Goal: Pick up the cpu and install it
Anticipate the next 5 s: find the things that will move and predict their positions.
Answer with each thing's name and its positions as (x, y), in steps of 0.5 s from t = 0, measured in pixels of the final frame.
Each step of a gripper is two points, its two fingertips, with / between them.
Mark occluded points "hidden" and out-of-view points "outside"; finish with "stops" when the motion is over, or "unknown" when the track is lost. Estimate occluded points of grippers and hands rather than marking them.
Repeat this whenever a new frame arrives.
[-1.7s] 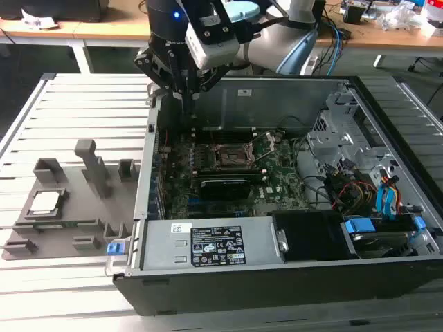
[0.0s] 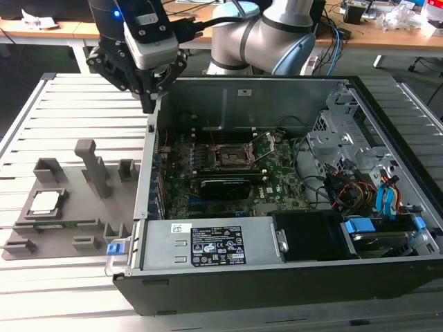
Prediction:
gripper: (154, 122)/(154, 122) (147, 122)/(147, 122) (140, 122)/(140, 122) (130, 123)/(130, 123) (117, 123)/(117, 123) (108, 123)/(108, 123) (102, 124)/(102, 124) (97, 124)/(96, 124) (91, 124)/(91, 124) (83, 125)/(82, 125) (76, 125)/(75, 125)

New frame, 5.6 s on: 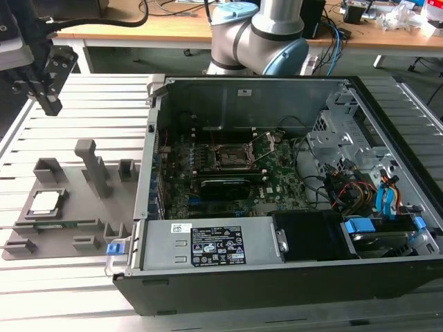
gripper: (64, 126)/(64, 126) (54, 126)/(54, 126) (40, 128)/(40, 128) (26, 131)/(26, 131) (13, 140)/(12, 140) (12, 140)/(12, 140) (12, 140)/(12, 140) (14, 140)/(10, 140) (27, 139)/outside (26, 142)/outside (27, 141)/outside

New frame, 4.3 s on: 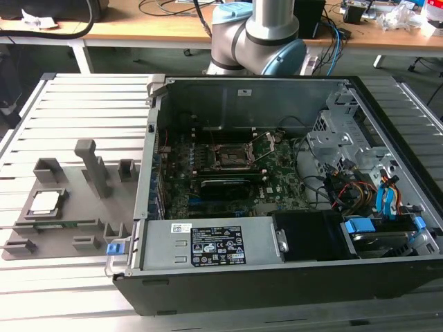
gripper: (27, 140)/outside (27, 141)/outside (27, 141)/outside (28, 143)/outside (30, 145)/outside (31, 148)/outside (32, 149)/outside (34, 151)/(0, 153) (36, 154)/(2, 155) (37, 155)/(3, 157) (39, 158)/(5, 160)

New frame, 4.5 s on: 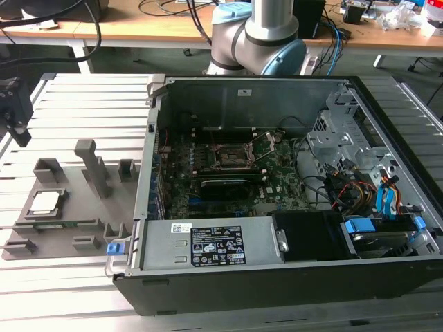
gripper: (37, 155)/(3, 157) (39, 158)/(5, 160) (40, 160)/(7, 162) (41, 162)/(9, 163) (42, 163)/(10, 165) (44, 165)/(12, 167) (45, 167)/(13, 169) (46, 169)/(15, 171) (48, 171)/(17, 173) (50, 174)/(19, 175) (51, 176)/(21, 178)

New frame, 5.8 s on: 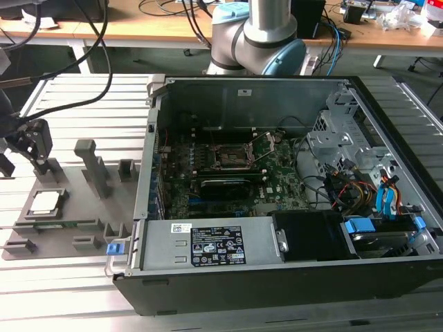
gripper: (53, 179)/(24, 181) (56, 182)/(26, 184) (57, 186)/(28, 188) (58, 187)/(29, 189) (59, 188)/(30, 190) (60, 189)/(31, 191) (60, 191)/(32, 193) (61, 192)/(33, 194) (63, 194)/(35, 196) (64, 196)/(37, 198) (65, 198)/(38, 200)

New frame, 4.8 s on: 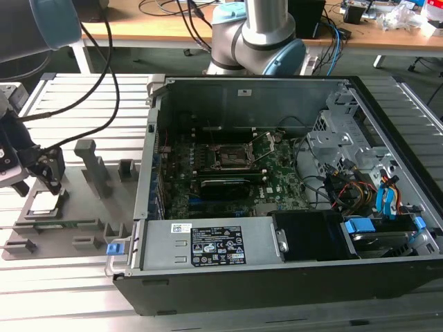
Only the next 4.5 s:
gripper: (65, 197)/(37, 199) (66, 199)/(39, 201) (67, 201)/(40, 203) (68, 204)/(41, 206) (67, 206)/(41, 208) (67, 206)/(41, 208) (68, 207)/(42, 209) stops

